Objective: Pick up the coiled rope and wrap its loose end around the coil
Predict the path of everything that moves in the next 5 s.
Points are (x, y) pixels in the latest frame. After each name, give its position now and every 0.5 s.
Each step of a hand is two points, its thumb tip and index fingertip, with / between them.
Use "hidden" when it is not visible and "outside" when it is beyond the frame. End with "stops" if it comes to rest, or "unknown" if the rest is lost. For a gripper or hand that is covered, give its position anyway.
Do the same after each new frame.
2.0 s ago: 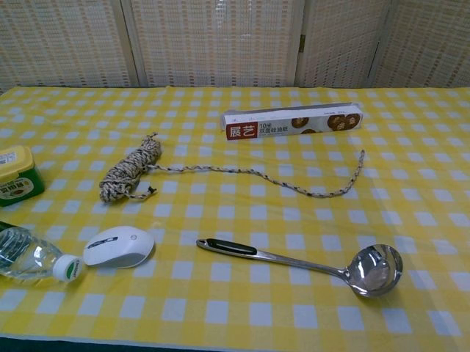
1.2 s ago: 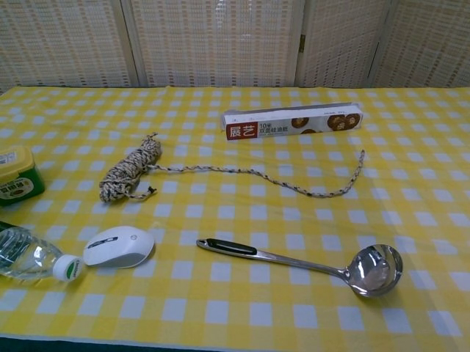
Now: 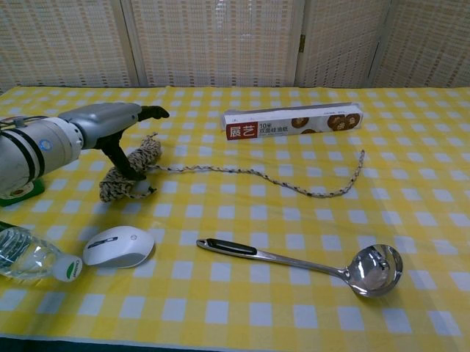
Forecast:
coiled beige and black rope: (173, 172) (173, 169) (173, 168) (172, 168) (171, 165) (172, 156) (174, 158) (170, 168) (171, 169) stops
left robot hand: (145, 178)/(168, 116) (120, 181)/(136, 128) (123, 177)/(134, 148) (122, 179)/(129, 153) (121, 169)/(125, 149) (127, 156)/(132, 137) (132, 161)/(140, 139) (129, 171)/(138, 148) (131, 172)/(140, 150) (133, 175)/(141, 152) (132, 176)/(140, 154)
right robot hand: outside outside outside outside outside outside (423, 153)/(396, 132) (374, 175)/(361, 164) (347, 186)/(337, 177) (341, 189)/(333, 183) (337, 188)/(336, 185)

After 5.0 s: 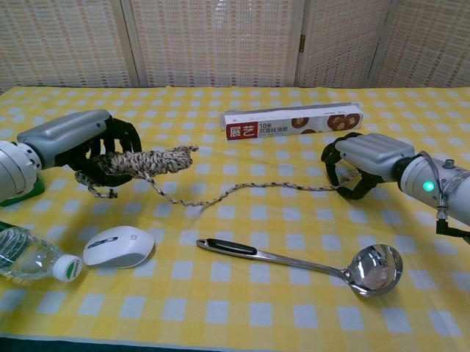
coiled beige and black rope: (172, 172) (177, 162) (195, 140) (217, 147) (208, 135) (177, 89) (167, 51) (188, 62) (205, 109) (204, 133) (192, 138)
left robot hand: (132, 176)/(140, 154) (140, 167)/(148, 143) (171, 149)/(182, 121) (204, 163)/(214, 137) (195, 153)/(197, 131) (166, 91)/(162, 74) (157, 40)/(153, 20) (173, 71)/(177, 37) (187, 128)/(199, 92) (185, 153)/(198, 125) (176, 153)/(182, 130)
right robot hand: (337, 188)/(336, 185) (332, 179)/(331, 175) (305, 131)/(303, 126) (261, 82)/(260, 76) (256, 82)/(257, 75) (286, 139)/(287, 132) (283, 152)/(284, 146) (269, 95)/(271, 90) (264, 72)/(256, 62) (235, 63)/(239, 58) (224, 105)/(230, 100)

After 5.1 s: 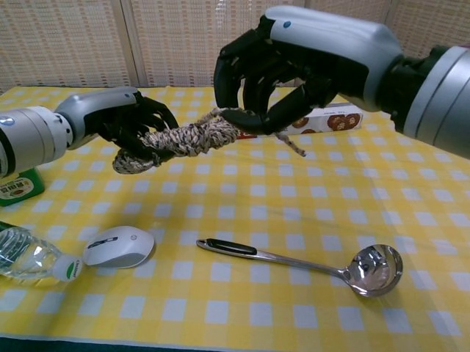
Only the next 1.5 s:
coiled beige and black rope: (189, 139) (171, 95) (148, 60) (133, 51)
left robot hand: (174, 153)/(178, 131) (160, 103)/(160, 77) (141, 63)/(138, 31) (129, 52)/(126, 18)
right robot hand: (222, 114)/(228, 108) (230, 121)/(220, 96) (293, 122)/(259, 53) (383, 120)/(348, 28)

